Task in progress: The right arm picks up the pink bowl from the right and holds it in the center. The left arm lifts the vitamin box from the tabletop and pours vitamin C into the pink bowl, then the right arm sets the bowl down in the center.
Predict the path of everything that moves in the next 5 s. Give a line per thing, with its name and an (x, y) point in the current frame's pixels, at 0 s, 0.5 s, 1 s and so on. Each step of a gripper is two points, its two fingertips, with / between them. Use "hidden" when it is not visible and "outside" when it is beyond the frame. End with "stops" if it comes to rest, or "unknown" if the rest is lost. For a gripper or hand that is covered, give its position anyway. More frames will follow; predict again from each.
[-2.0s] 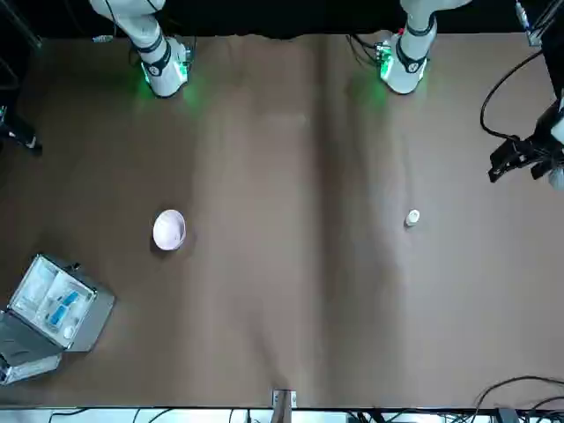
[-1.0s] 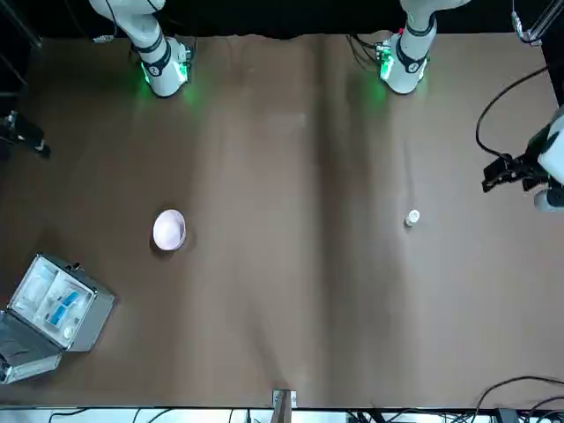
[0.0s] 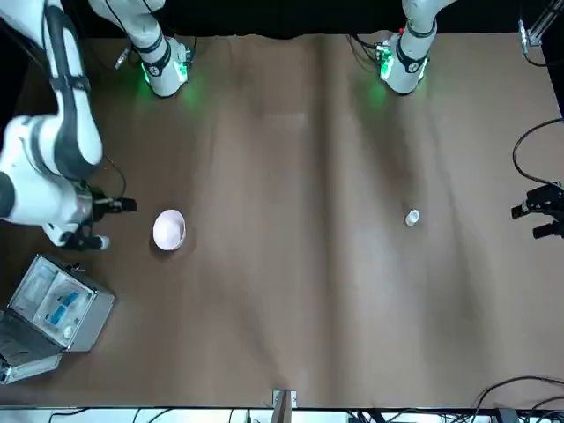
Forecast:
pink bowl: (169, 230) (169, 230) (169, 230) (169, 230) (171, 230) (179, 232) (188, 233) (203, 229) (240, 213) (270, 203) (281, 208)
left gripper: (137, 204)/(136, 209) (153, 219)/(151, 223) (156, 223)/(154, 227) (157, 227)/(156, 230) (161, 229)/(159, 232) (170, 231)/(168, 234) (178, 232)/(176, 235) (195, 229)/(193, 232) (228, 213)/(226, 217) (260, 202)/(258, 205) (274, 202)/(271, 206)
right gripper: (512, 213)/(534, 234) (506, 201)/(511, 239) (482, 202)/(484, 240) (456, 205)/(456, 240) (435, 206)/(434, 239) (427, 207)/(426, 239) (419, 207)/(417, 238) (413, 207)/(411, 237) (411, 212)/(407, 232) (410, 214)/(406, 229) (409, 219)/(405, 234)

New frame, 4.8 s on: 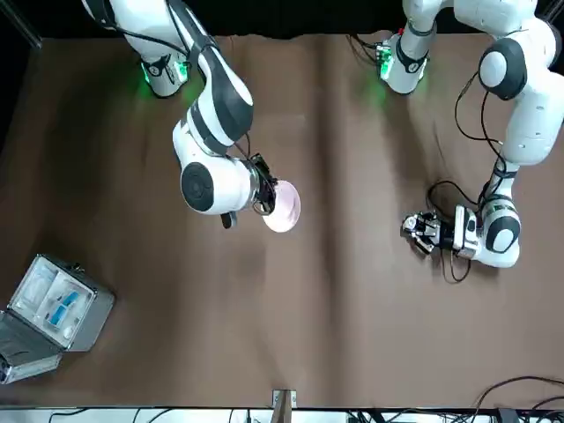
pink bowl: (281, 206) (282, 210) (287, 208) (291, 207) (293, 209) (295, 207) stops
small white vitamin bottle: (409, 224) (414, 230) (408, 237) (400, 242) (378, 236) (356, 227) (336, 220) (333, 221) (330, 223) (318, 223) (306, 222)
left gripper: (273, 201)/(271, 204) (274, 203)/(272, 207) (279, 202)/(276, 205) (283, 200)/(280, 204) (284, 201)/(281, 204) (287, 200)/(284, 203) stops
right gripper: (407, 217)/(403, 231) (412, 223)/(408, 237) (407, 230)/(402, 244) (399, 235)/(394, 250) (377, 230)/(373, 245) (355, 222)/(351, 236) (336, 216)/(331, 228) (333, 218)/(328, 230) (330, 219)/(324, 232) (320, 221)/(314, 232) (309, 223)/(303, 232)

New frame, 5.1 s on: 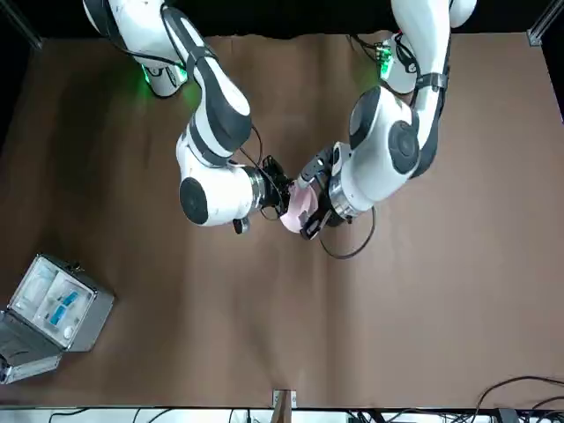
small white vitamin bottle: (305, 222) (307, 229) (310, 236) (312, 238) (309, 234) (304, 230) (305, 229) (306, 230) (308, 233) (307, 228) (304, 225)
right gripper: (308, 223)/(301, 232) (310, 226)/(302, 235) (314, 230)/(304, 239) (318, 233)/(306, 242) (315, 230)/(302, 238) (310, 228)/(297, 234) (312, 228)/(298, 234) (313, 229)/(299, 234) (315, 231)/(300, 236) (314, 227)/(300, 231) (311, 225)/(297, 227)

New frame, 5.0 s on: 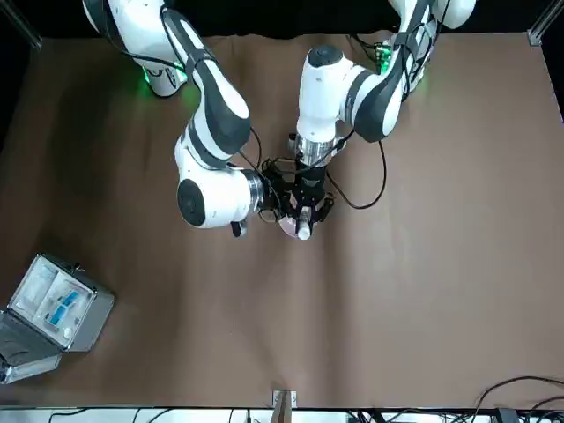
pink bowl: (297, 211) (296, 212) (297, 212) (297, 212) (299, 210) (299, 209) (298, 211) (297, 218) (292, 241) stops
small white vitamin bottle: (304, 225) (302, 220) (301, 218) (300, 216) (311, 221) (319, 223) (321, 219) (328, 221) (360, 224) (391, 230) (418, 236)
left gripper: (288, 203)/(285, 206) (287, 204)/(285, 207) (288, 204)/(285, 207) (288, 204)/(285, 207) (289, 202)/(287, 205) (290, 201)/(287, 204) (290, 203)/(287, 206) (290, 211)/(287, 215) (285, 237)/(283, 241) stops
right gripper: (311, 225)/(297, 227) (309, 221)/(295, 222) (309, 219)/(294, 220) (308, 217)/(293, 218) (318, 218)/(304, 222) (323, 219)/(313, 225) (326, 219)/(318, 228) (331, 213)/(327, 230) (359, 214)/(359, 233) (390, 221)/(388, 239) (418, 228)/(414, 244)

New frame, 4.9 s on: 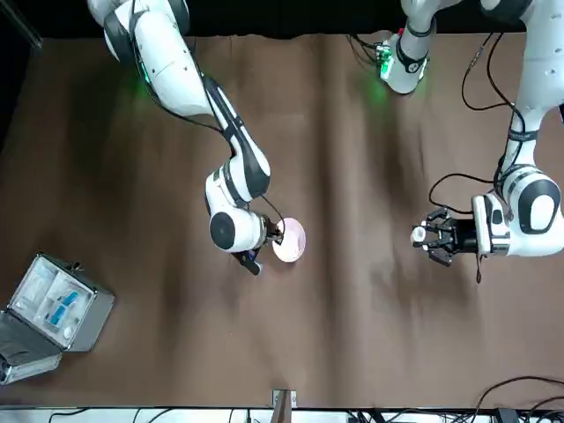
left gripper: (282, 236)/(279, 240) (281, 238)/(279, 242) (283, 241)/(280, 245) (284, 244)/(280, 250) (284, 250)/(279, 256) (256, 244)/(252, 252) (195, 229)/(191, 238) (123, 211)/(119, 219) (83, 190)/(79, 198) (66, 167)/(61, 175) (60, 149)/(56, 157)
right gripper: (417, 227)/(413, 244) (422, 231)/(419, 247) (419, 229)/(417, 244) (421, 229)/(420, 243) (419, 230)/(419, 245) (422, 230)/(423, 255) (432, 229)/(434, 263) (444, 228)/(444, 265) (451, 230)/(451, 269) (458, 235)/(460, 277) (460, 234)/(475, 278)

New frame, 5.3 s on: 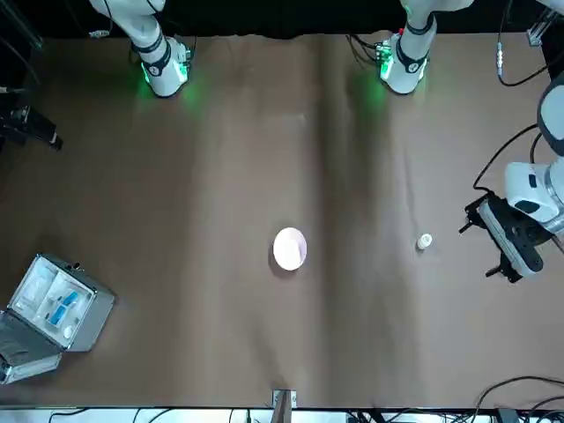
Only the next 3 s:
right gripper: (459, 232)/(486, 275) (460, 219)/(496, 243) (460, 207)/(499, 220) (459, 194)/(499, 201) (458, 182)/(498, 182) (468, 173)/(510, 170) (470, 169)/(512, 167)

